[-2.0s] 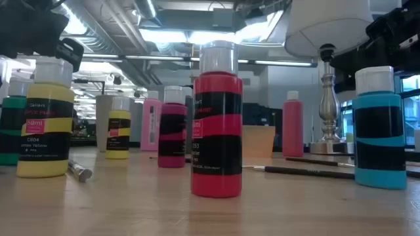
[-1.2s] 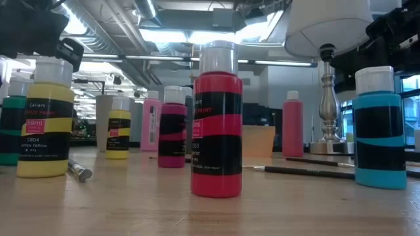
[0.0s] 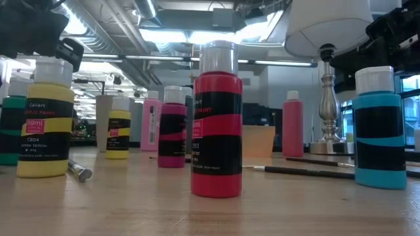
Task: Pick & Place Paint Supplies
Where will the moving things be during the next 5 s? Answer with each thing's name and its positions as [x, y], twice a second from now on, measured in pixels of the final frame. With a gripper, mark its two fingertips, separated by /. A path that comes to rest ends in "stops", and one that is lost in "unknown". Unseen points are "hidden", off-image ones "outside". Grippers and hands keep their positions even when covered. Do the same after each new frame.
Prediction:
robot's left gripper: [64, 21]/[64, 21] [64, 21]/[64, 21] [79, 20]/[79, 20] outside outside outside outside outside [96, 15]/[90, 2] [103, 19]/outside [104, 19]/outside
robot's right gripper: [330, 63]/[330, 63] [333, 56]/[332, 57] [342, 23]/[342, 25] [325, 43]/[324, 44] outside outside [314, 31]/[313, 44] [316, 80]/[329, 86] [304, 89]/[320, 93] [296, 101]/[317, 104] [290, 106]/[310, 107]

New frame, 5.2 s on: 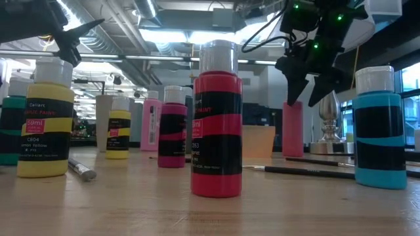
pink paint bottle: [293, 125] [292, 125] [290, 125] [290, 125] [291, 125] [288, 121] [276, 100] [260, 79] [247, 76] [244, 92] [243, 102]
robot's left gripper: [104, 19]/outside [104, 22]/outside [104, 23]/outside [105, 27]/[96, 1] [105, 30]/[96, 5] [105, 30]/[96, 4] stops
robot's right gripper: [288, 106]/[308, 107] [283, 117]/[303, 115] [277, 121]/[296, 118] [279, 121]/[296, 118] [281, 121]/[293, 120] [280, 119]/[292, 118] [268, 97]/[279, 97] [254, 73]/[265, 76] [236, 71]/[246, 75] [231, 93]/[241, 95] [234, 99]/[244, 100]

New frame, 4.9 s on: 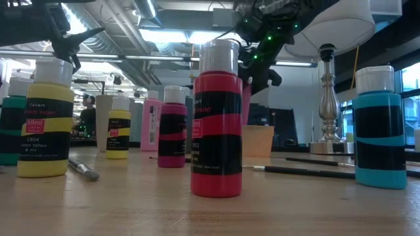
pink paint bottle: [243, 101] [241, 110] [244, 118] [245, 124] [244, 127] stops
robot's right gripper: [234, 98]/[244, 99] [234, 105]/[244, 106] [237, 114]/[247, 114] [239, 119]/[249, 119] [238, 122]/[249, 121] [234, 123]/[246, 123] [237, 124]/[251, 123] [237, 124]/[251, 123] [236, 113]/[250, 112] [228, 97]/[241, 98] [217, 71]/[230, 74]

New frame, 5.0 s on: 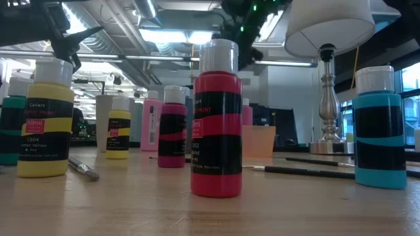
robot's left gripper: [103, 26]/outside [103, 26]/outside [104, 28]/[94, 2] [105, 29]/[95, 3] [101, 15]/outside outside outside outside outside outside outside
robot's right gripper: [217, 71]/[230, 74] outside/[227, 21] outside outside outside outside outside outside outside outside outside

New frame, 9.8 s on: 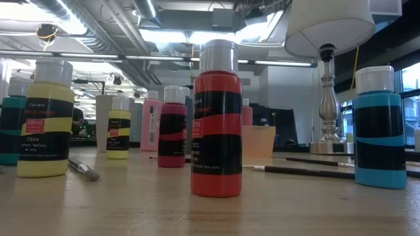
thin black paintbrush: hidden hidden hidden hidden hidden hidden hidden hidden [97, 22] [95, 44] [101, 51]
robot's left gripper: outside outside outside outside outside outside outside outside [104, 23]/[104, 22] [101, 47]/[102, 47] [109, 49]/[110, 49]

